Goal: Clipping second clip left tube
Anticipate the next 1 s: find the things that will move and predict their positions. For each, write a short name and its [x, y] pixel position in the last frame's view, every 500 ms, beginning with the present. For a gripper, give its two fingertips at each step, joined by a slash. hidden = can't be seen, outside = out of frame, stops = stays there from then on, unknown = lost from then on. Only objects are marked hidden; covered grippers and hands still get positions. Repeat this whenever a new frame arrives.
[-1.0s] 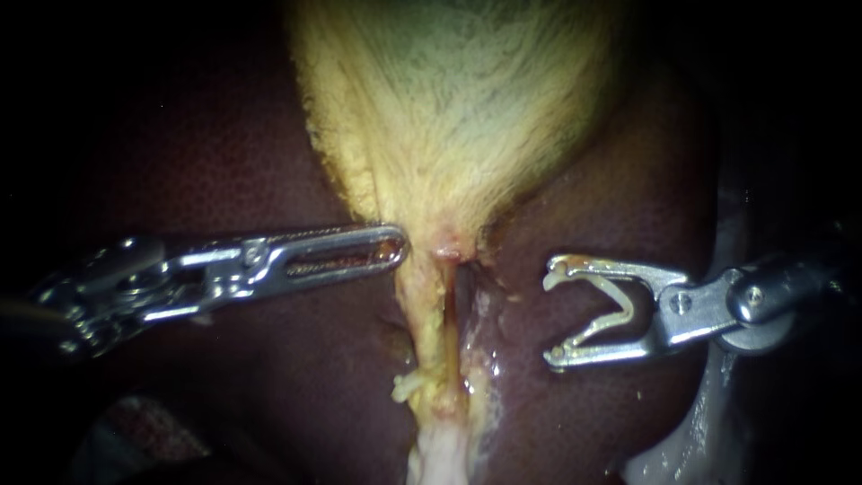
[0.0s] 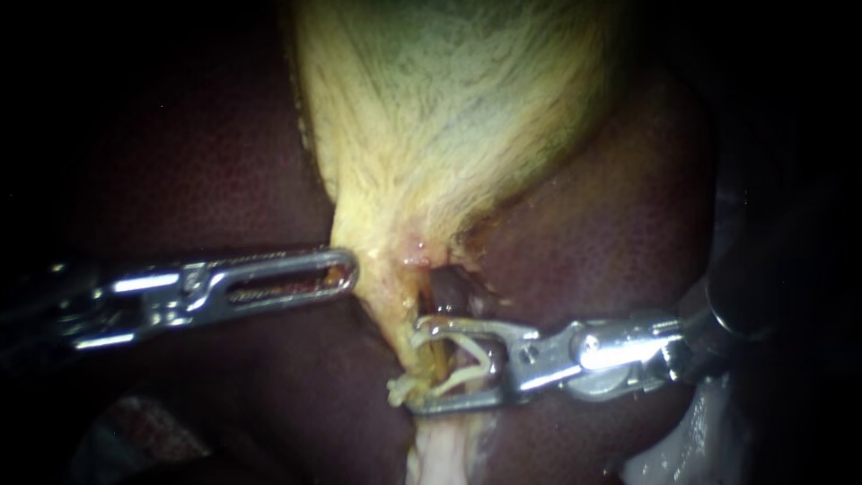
white surgical clip: [451, 364] [453, 345] [411, 372]
left gripper: [354, 267]/[353, 278] [358, 273]/[357, 284] [384, 265]/[381, 276]
right gripper: [419, 326]/[412, 408] [422, 307]/[416, 385] [379, 339]/[368, 411]

